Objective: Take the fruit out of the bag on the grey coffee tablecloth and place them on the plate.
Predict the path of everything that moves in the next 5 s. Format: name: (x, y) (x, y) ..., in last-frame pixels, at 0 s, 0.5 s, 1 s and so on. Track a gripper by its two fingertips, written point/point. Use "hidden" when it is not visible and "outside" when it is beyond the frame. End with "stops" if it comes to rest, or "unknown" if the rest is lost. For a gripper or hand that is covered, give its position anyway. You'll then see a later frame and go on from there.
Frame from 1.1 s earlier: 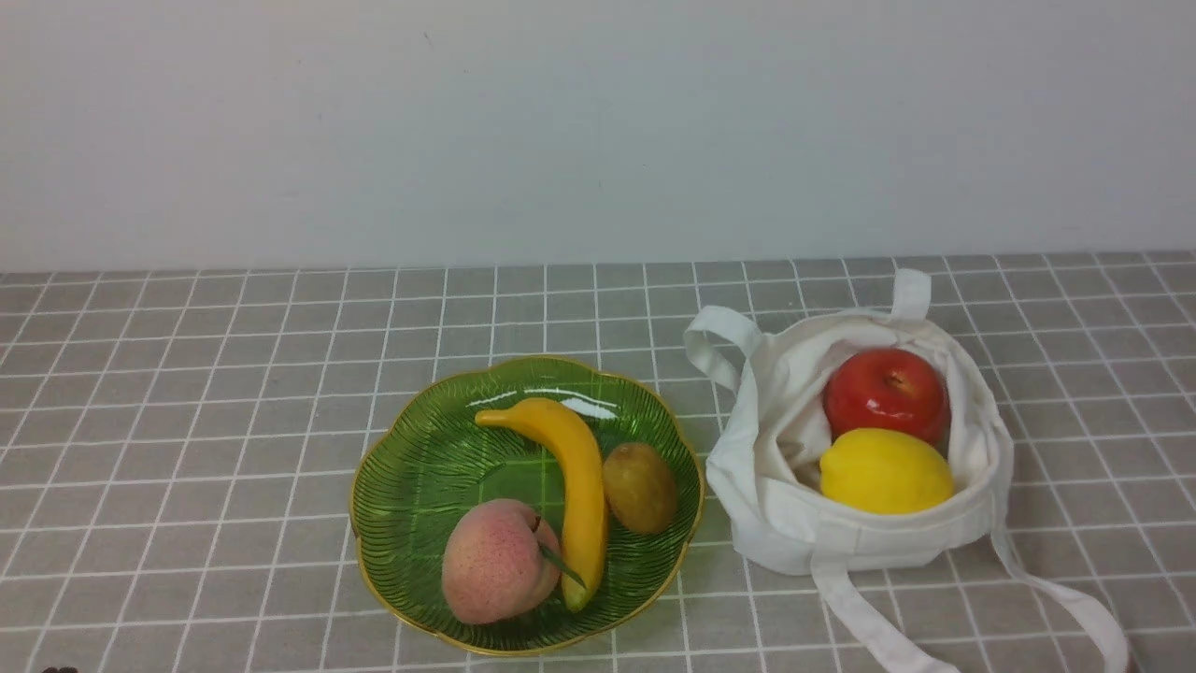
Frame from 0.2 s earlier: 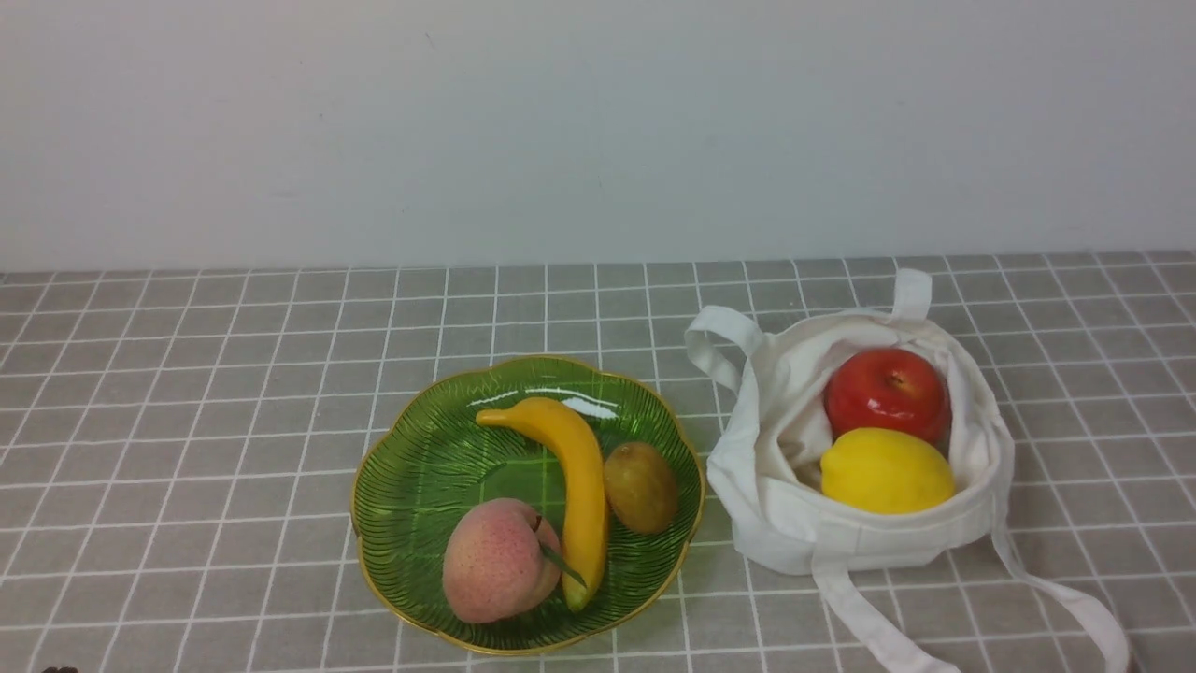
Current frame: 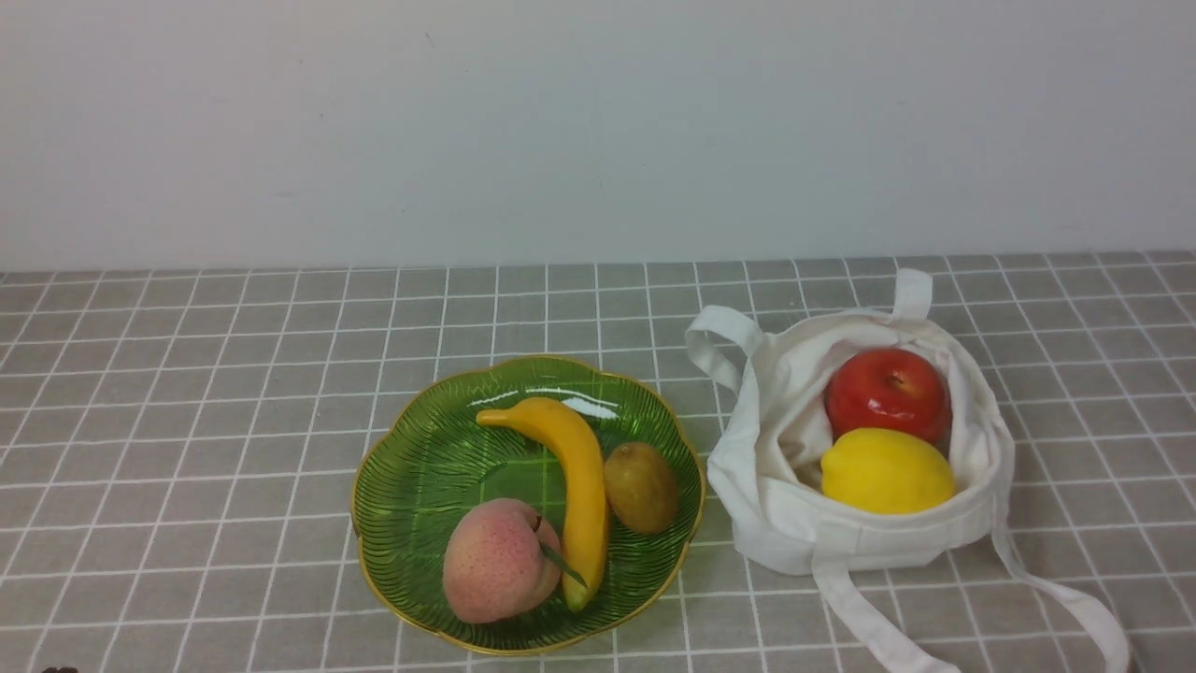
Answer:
yellow lemon: (886, 473) (886, 473) (886, 473) (886, 473) (886, 473) (893, 476) (904, 482) (790, 370) (547, 353) (494, 448) (470, 437)
robot's right gripper: outside outside outside (1087, 434)/(1088, 434) (897, 437)/(928, 415) (842, 489)/(923, 435) (853, 481)/(925, 441) (806, 349)/(886, 317) (496, 361)/(568, 324) (458, 443)/(523, 406) (481, 389)/(550, 342)

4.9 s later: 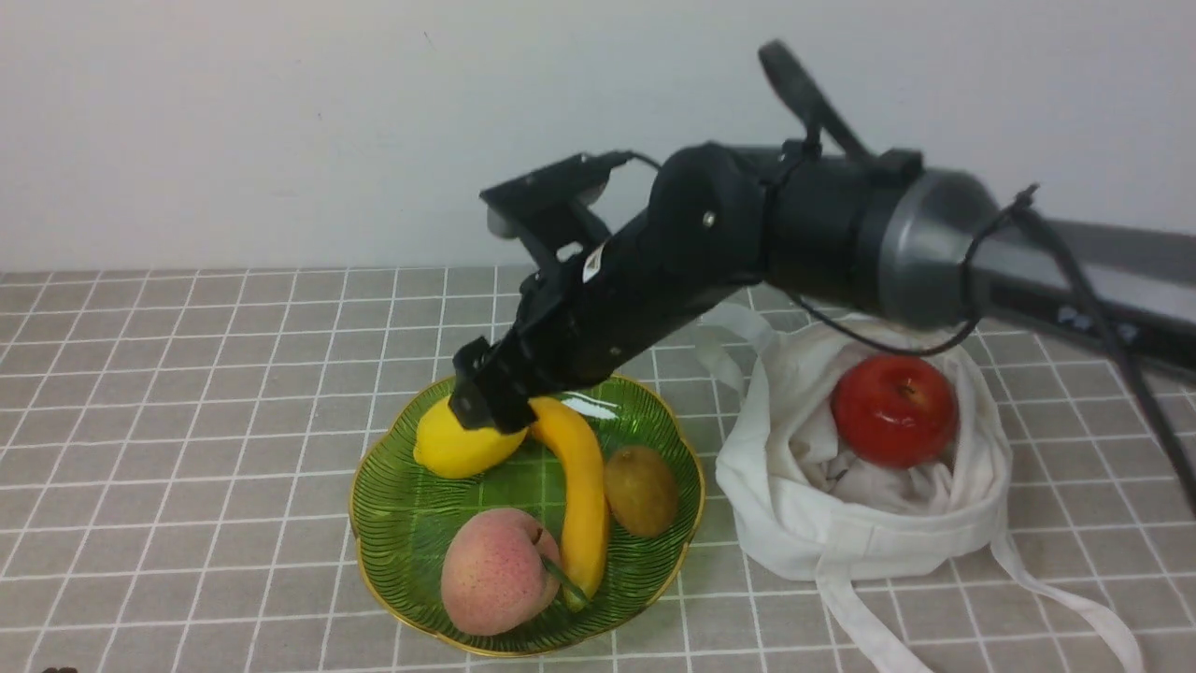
yellow lemon: (471, 434) (467, 460) (450, 475) (475, 492) stops
robot's right gripper: (468, 407)/(539, 360) outside outside outside outside outside outside outside stops

